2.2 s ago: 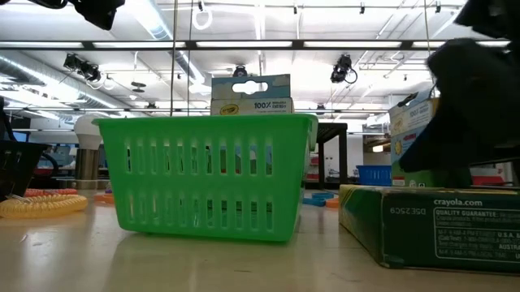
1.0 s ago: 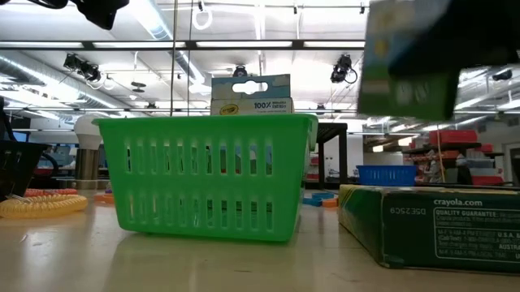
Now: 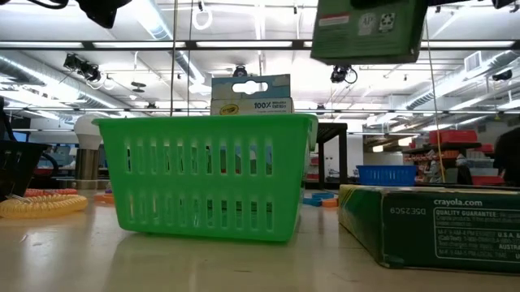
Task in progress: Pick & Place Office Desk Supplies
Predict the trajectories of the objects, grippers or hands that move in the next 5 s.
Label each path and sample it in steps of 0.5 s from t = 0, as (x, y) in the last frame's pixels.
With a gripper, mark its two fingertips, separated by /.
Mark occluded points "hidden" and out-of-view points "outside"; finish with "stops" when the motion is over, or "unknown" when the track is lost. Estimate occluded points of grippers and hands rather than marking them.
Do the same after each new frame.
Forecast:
green and blue Crayola crayon box: (372, 0) (340, 0) hidden hidden hidden hidden (284, 0) (253, 12) (238, 47) (247, 89) (249, 117)
robot's right gripper: outside/(366, 8) outside outside outside outside outside outside outside/(253, 9) (235, 60)/(238, 72) (242, 96)/(245, 105) (245, 115)/(249, 123)

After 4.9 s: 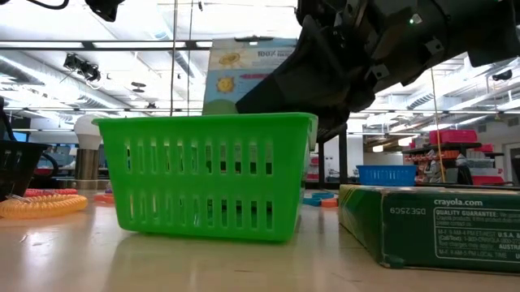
green and blue Crayola crayon box: (250, 109) (244, 149) (243, 148) stops
green plastic basket: (208, 176) (218, 176) stops
robot's left gripper: outside outside outside outside outside outside outside outside outside outside (139, 2)/outside
robot's right gripper: (244, 109)/(248, 117) (242, 109)/(249, 125) (232, 85)/(238, 95) (235, 82)/(243, 88) (233, 80)/(239, 88) (225, 85)/(241, 98) (228, 62)/(242, 73) (236, 43)/(247, 55) (324, 13)/(318, 53) (502, 24)/(454, 102) outside/(507, 192)

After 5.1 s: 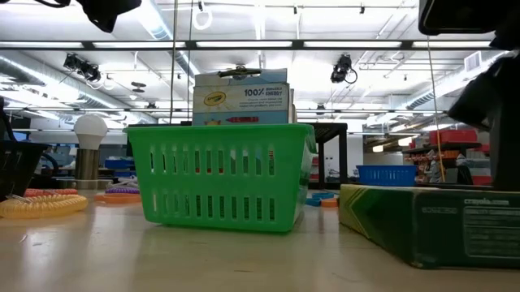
green and blue Crayola crayon box: (454, 225) (461, 206) (463, 185) (465, 172) stops
robot's left gripper: (141, 3)/outside (153, 6)/outside (152, 2)/outside outside outside outside outside outside outside stops
robot's right gripper: outside/(507, 195) outside outside (466, 4)/(463, 59) (465, 105)/(475, 123) (493, 177)/(472, 169) (480, 196)/(459, 187) (456, 196)/(436, 189) (463, 210)/(443, 204) (437, 205)/(436, 204) (408, 180)/(408, 180)

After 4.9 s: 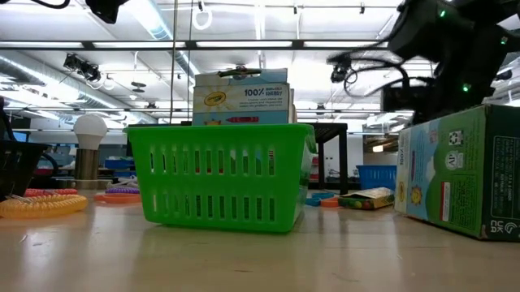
blue-handled scissors: hidden (392, 135) (381, 118) (382, 112) (388, 119) (386, 138) (381, 144) (383, 161) (382, 169) hidden hidden
robot's right gripper: (411, 188)/(411, 188) (395, 139)/(395, 139) (374, 110)/(374, 110) (376, 104)/(376, 104) (380, 113)/(380, 113) (377, 131)/(377, 131) (370, 139)/(370, 139) (374, 159)/(374, 159) (374, 163)/(374, 163) (377, 167)/(377, 167) (378, 170)/(382, 170)

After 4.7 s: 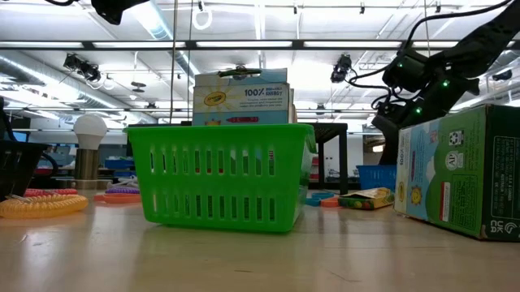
robot's right gripper: (379, 169)/(380, 169) (376, 168)/(381, 169) (367, 160)/(378, 163) (374, 124)/(378, 128) (388, 104)/(382, 109) (368, 139)/(357, 136) (349, 150)/(338, 149) (337, 166)/(324, 162) (341, 185)/(323, 178) (340, 194)/(323, 188) (343, 205)/(324, 199)

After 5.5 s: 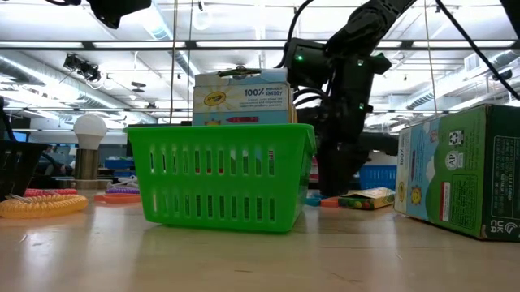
teal-handled scissors: (323, 196) (320, 197) (313, 173) hidden hidden hidden (321, 103) (343, 123) (365, 143) (379, 158) (384, 167)
robot's right gripper: (329, 201)/(324, 199) (323, 199)/(323, 199) (304, 171)/(304, 170) (250, 105)/(250, 105) (244, 76)/(244, 76) (274, 84)/(274, 84) (316, 92)/(316, 92) (343, 103)/(343, 103) (359, 132)/(359, 132) (370, 150)/(370, 150) (378, 162)/(378, 162)

